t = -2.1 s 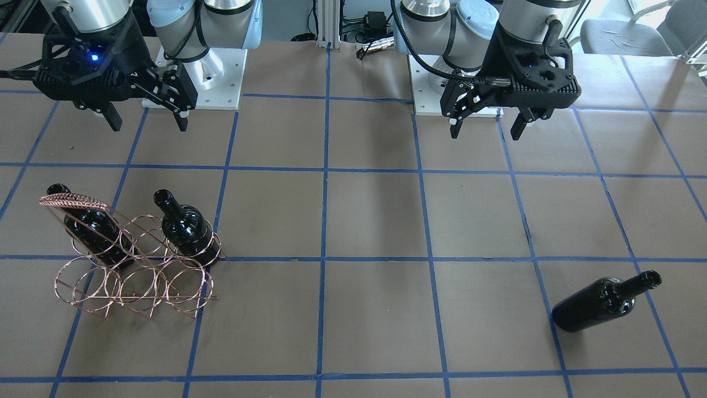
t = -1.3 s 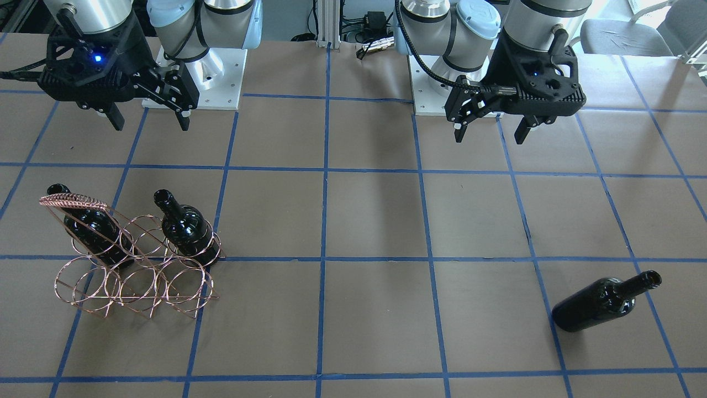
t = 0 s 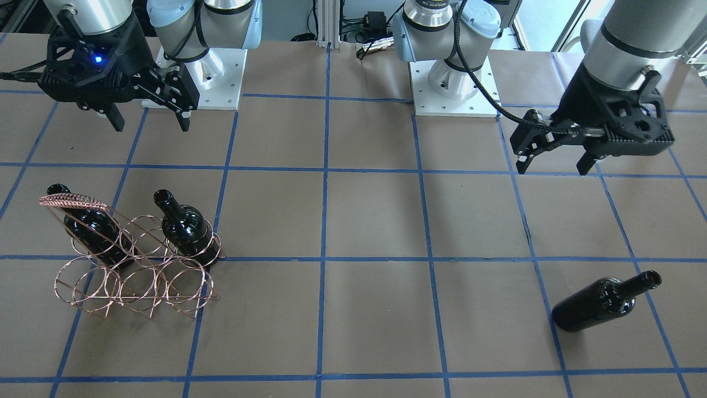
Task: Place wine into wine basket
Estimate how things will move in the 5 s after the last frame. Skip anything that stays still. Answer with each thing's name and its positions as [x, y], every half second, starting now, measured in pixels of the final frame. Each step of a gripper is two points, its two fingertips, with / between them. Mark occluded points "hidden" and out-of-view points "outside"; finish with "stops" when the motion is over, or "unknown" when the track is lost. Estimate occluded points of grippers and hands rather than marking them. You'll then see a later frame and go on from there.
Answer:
dark wine bottle: [601, 302] [601, 302] [601, 302] [601, 302] [601, 302] [601, 301] [600, 299] [540, 283] [467, 261] [389, 219] [372, 207]
robot's left gripper: [579, 171]/[523, 170] [665, 215]/[607, 212] [689, 263]/[634, 262] [677, 280]/[626, 278] [666, 285]/[620, 283] [645, 286]/[627, 285] [644, 284]/[626, 282] [595, 268]/[576, 268] [497, 234]/[479, 234] [413, 189]/[396, 189] [379, 168]/[362, 167]

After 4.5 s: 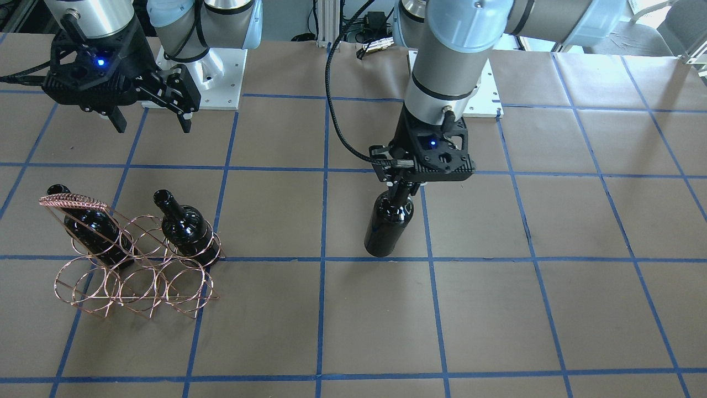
dark wine bottle: [390, 220] [372, 207] [355, 195] [346, 188] stops
robot's left gripper: [416, 190]/[398, 191] [380, 168]/[363, 168] [369, 163]/[353, 163] [366, 163]/[349, 163] [382, 155]/[338, 154] [429, 158]/[375, 157] [545, 182]/[489, 185] [619, 174]/[565, 179] [625, 164]/[573, 170] [615, 154]/[564, 159] [608, 145]/[558, 150]
robot's right gripper: [192, 129]/[133, 128] [192, 129]/[134, 128] [192, 129]/[134, 128] [190, 129]/[131, 127] [189, 129]/[130, 128] [187, 133]/[127, 132] [201, 136]/[144, 136] [274, 123]/[220, 123] [368, 126]/[319, 123] [375, 142]/[329, 139] [368, 152]/[323, 149]

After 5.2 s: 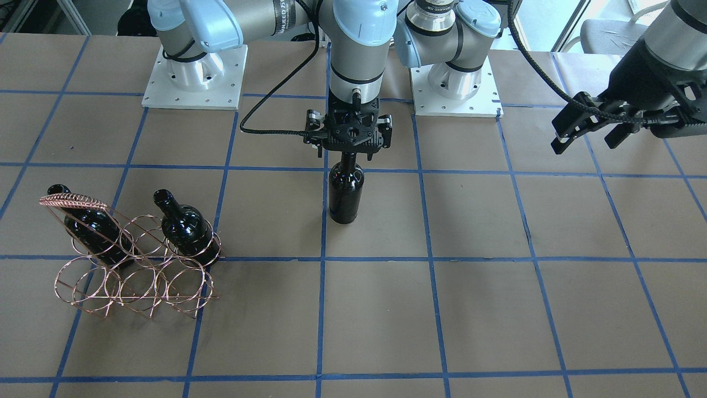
dark wine bottle: [346, 188] [346, 188] [341, 185] [336, 181] [330, 178] [261, 174] [175, 170] [91, 166] [98, 188] [110, 203] [118, 212]
robot's left gripper: [608, 144]/[557, 150] [607, 141]/[557, 147] [608, 138]/[558, 144] [608, 138]/[559, 144] [608, 138]/[558, 144] [606, 140]/[556, 146] [584, 141]/[532, 145] [562, 141]/[510, 144] [548, 142]/[494, 142] [542, 139]/[487, 138] [545, 139]/[490, 138]
robot's right gripper: [369, 156]/[324, 153] [369, 162]/[327, 159] [363, 165]/[335, 164] [356, 165]/[341, 164] [350, 154]/[334, 154] [250, 108]/[231, 108] [119, 87]/[96, 87] [76, 122]/[53, 123] [82, 151]/[60, 152] [101, 170]/[80, 171] [104, 177]/[83, 178]

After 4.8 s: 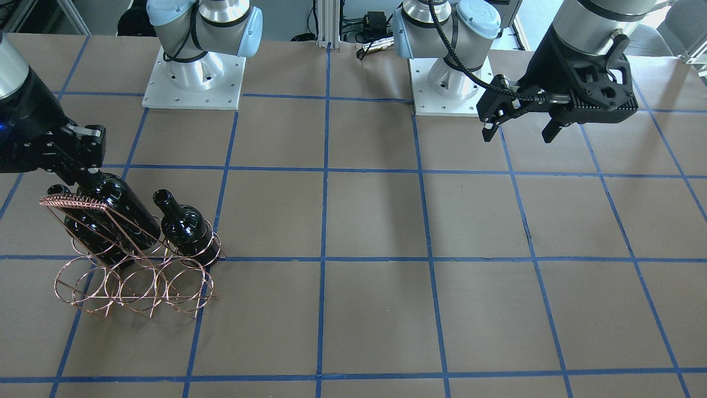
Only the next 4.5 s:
dark wine bottle: [116, 210] [120, 214] [125, 217] [129, 221] [133, 224] [137, 228] stops
robot's right gripper: [104, 176]/[82, 176] [106, 178]/[85, 178] [111, 180]/[91, 180] [118, 190]/[98, 191] [126, 196]/[107, 197] [131, 203]/[113, 203] [135, 205]/[113, 206] [142, 194]/[86, 194] [196, 145]/[135, 144] [205, 127]/[144, 126]

